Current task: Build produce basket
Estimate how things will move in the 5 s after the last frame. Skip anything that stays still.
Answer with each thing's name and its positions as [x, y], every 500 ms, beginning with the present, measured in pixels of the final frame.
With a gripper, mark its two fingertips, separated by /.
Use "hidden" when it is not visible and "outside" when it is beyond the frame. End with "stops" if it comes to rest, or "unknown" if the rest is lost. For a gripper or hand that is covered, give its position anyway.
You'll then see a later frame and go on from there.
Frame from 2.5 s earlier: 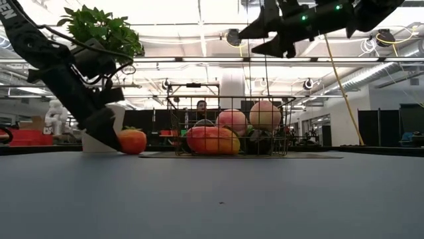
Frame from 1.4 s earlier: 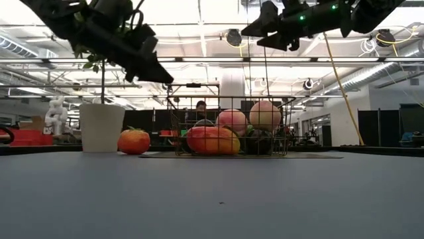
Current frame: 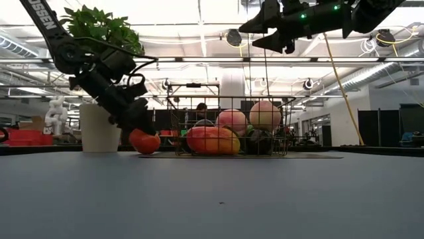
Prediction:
red tomato: [144, 141] [144, 141] [144, 141] [144, 141] [146, 131] [163, 82] [191, 71] [196, 97] [199, 114] [201, 121] [201, 121]
robot's left gripper: [139, 142]/[147, 142] [136, 145]/[146, 144] [136, 147]/[145, 146] [135, 148]/[144, 147] [136, 140]/[145, 137] [155, 83]/[162, 75] [188, 73]/[194, 64] [192, 96]/[203, 92] [189, 95]/[199, 91] [171, 69]/[177, 65] [148, 75]/[149, 74]
robot's right gripper: [236, 17]/[250, 32] [235, 15]/[247, 32] [234, 15]/[246, 34] [234, 16]/[245, 35] [234, 21]/[246, 39] [235, 25]/[247, 41] [234, 9]/[245, 27] [234, 12]/[245, 28] [235, 17]/[248, 31] [242, 12]/[252, 22] [267, 13]/[267, 15]

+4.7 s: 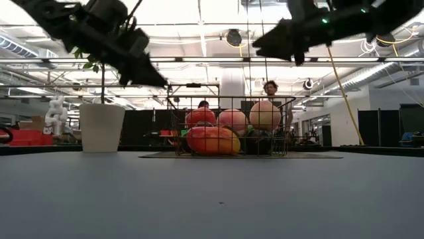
robot's left gripper: [161, 85]/[164, 82] [136, 63]/[136, 63] [127, 64]/[126, 64] [122, 68]/[121, 67] [117, 74]/[117, 74] [114, 78]/[114, 78] [111, 64]/[111, 64] [111, 68]/[111, 68] [109, 79]/[109, 79] stops
robot's right gripper: [248, 29]/[252, 37] [283, 7]/[283, 7] [311, 11]/[311, 11] [317, 14]/[317, 14] [324, 19]/[324, 19] [330, 33]/[330, 33] [330, 36]/[330, 36] [319, 46]/[319, 46] stops

